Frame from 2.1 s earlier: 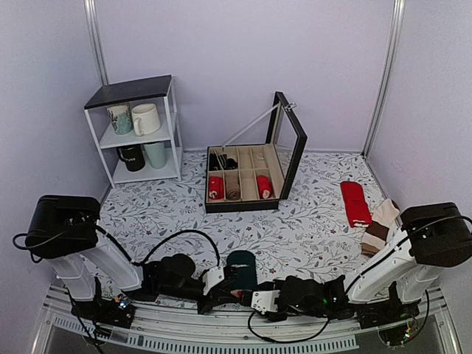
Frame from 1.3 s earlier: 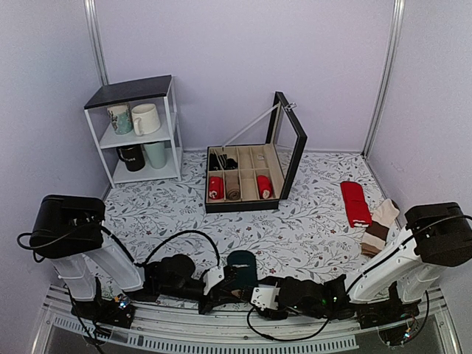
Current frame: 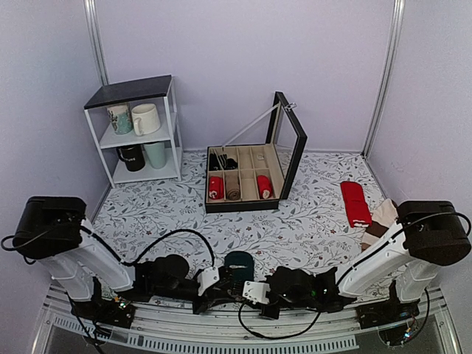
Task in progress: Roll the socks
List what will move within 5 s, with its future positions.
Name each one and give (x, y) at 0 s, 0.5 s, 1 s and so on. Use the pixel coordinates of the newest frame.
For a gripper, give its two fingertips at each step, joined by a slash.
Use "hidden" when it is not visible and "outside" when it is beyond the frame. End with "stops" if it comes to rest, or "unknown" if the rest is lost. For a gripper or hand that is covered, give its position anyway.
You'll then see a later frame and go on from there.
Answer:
dark green sock: (237, 274) (232, 278) stops
robot's left gripper: (232, 293)/(233, 298) (227, 285)/(229, 296) (226, 297)/(227, 308) (226, 294)/(229, 308) (213, 289)/(218, 306) (219, 291)/(223, 308) (222, 301)/(222, 302) (221, 298)/(221, 299) stops
robot's right gripper: (242, 301)/(243, 294) (235, 306)/(236, 300) (236, 308)/(236, 303) (236, 307)/(236, 303) (236, 307)/(236, 303) (235, 307)/(236, 303) (235, 307)/(236, 303) (250, 301)/(254, 288) (246, 305)/(247, 283) (239, 304)/(240, 284) (239, 298)/(239, 292)

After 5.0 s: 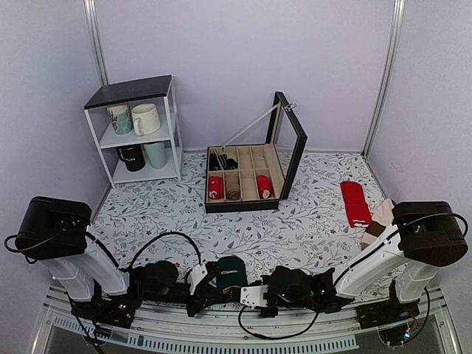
robot's left gripper: (224, 296)/(224, 297) (215, 284)/(220, 304) (212, 284)/(218, 305) (217, 279)/(223, 302) (223, 291)/(223, 292) (221, 294)/(222, 297) (216, 286)/(222, 308) (216, 283)/(221, 302) (220, 294)/(221, 297) (215, 283)/(221, 312) (222, 284)/(226, 309)

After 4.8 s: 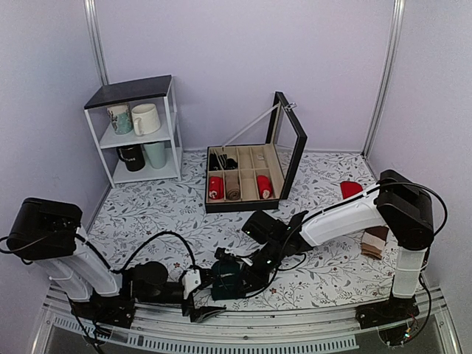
robot's left gripper: (219, 279)/(225, 309) (222, 290)/(225, 301) (223, 294)/(223, 295) (222, 292)/(222, 293) (226, 292)/(226, 293) (225, 291)/(226, 292) (225, 291)/(225, 292) (217, 273)/(221, 290) (212, 281)/(216, 300) (214, 280)/(220, 300) (218, 290)/(218, 291)
robot's right gripper: (236, 293)/(237, 290) (236, 293)/(237, 290) (236, 293)/(237, 290) (244, 289)/(248, 278) (242, 295)/(242, 274) (238, 297)/(237, 281) (236, 292)/(236, 286) stops

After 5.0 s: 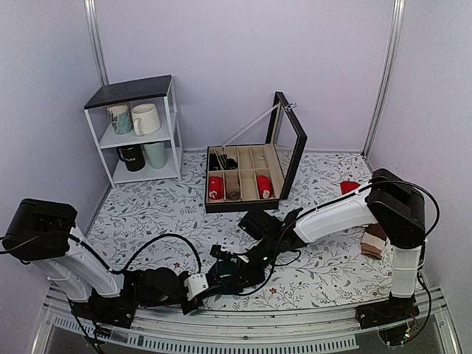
robot's left gripper: (218, 290)/(218, 291) (221, 292)/(221, 293) (221, 294)/(222, 296) (223, 296)/(223, 297) (223, 295)/(224, 297) (210, 262)/(222, 293) (204, 276)/(212, 301) (211, 280)/(216, 299) (215, 288)/(216, 289) (217, 289)/(217, 289) (223, 291)/(223, 292)
robot's right gripper: (233, 291)/(233, 288) (240, 290)/(241, 277) (240, 299)/(237, 278) (240, 299)/(238, 283) (236, 292)/(235, 287) (231, 293)/(232, 289) (230, 290)/(230, 287) (229, 290)/(230, 287) (230, 290)/(230, 287) (230, 291)/(232, 279) (241, 298)/(241, 279)

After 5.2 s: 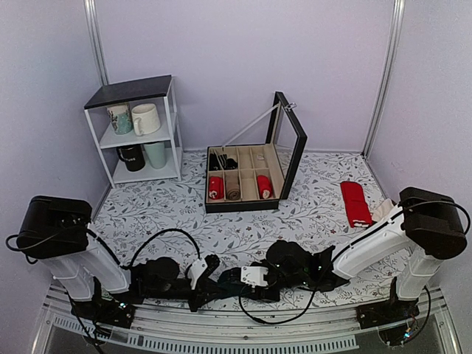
dark green sock: (232, 284) (231, 284) (229, 285) (227, 285) (229, 286) (234, 287) (239, 288) (246, 289) (253, 290) (255, 291) (257, 291)
robot's left gripper: (224, 292)/(225, 293) (225, 292)/(226, 293) (214, 284)/(217, 293) (212, 282)/(216, 295) (215, 284)/(218, 296) (221, 292)/(221, 293) (227, 293)/(228, 294) (235, 296)/(235, 296) (239, 297)/(239, 297) (240, 296)/(240, 297) (244, 296)/(244, 297)
robot's right gripper: (241, 296)/(241, 278) (238, 293)/(238, 285) (234, 294)/(234, 289) (233, 294)/(235, 290) (233, 295)/(235, 291) (236, 297)/(239, 292) (236, 290)/(246, 274) (243, 285)/(258, 267) (249, 292)/(265, 278) (249, 296)/(264, 282) (255, 292)/(274, 278)

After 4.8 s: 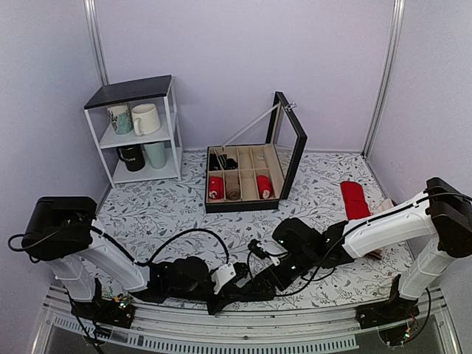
dark green sock: (255, 291) (260, 291) (259, 292) (257, 295) (254, 294) (251, 251) (247, 180) (248, 176) (248, 180) (248, 183) (248, 186)
robot's left gripper: (243, 296)/(243, 297) (244, 296)/(244, 297) (244, 296)/(244, 297) (244, 297)/(244, 297) (226, 276)/(232, 292) (194, 246)/(210, 275) (192, 248)/(208, 277) (196, 254)/(209, 284) (197, 255)/(209, 286) stops
robot's right gripper: (250, 293)/(267, 280) (255, 294)/(273, 281) (256, 300)/(269, 291) (257, 299)/(261, 296) (257, 295)/(259, 294) (250, 255)/(252, 254) (248, 179)/(251, 180) (247, 173)/(250, 174) (248, 181)/(250, 181) (250, 184)/(253, 184) (247, 186)/(250, 188)

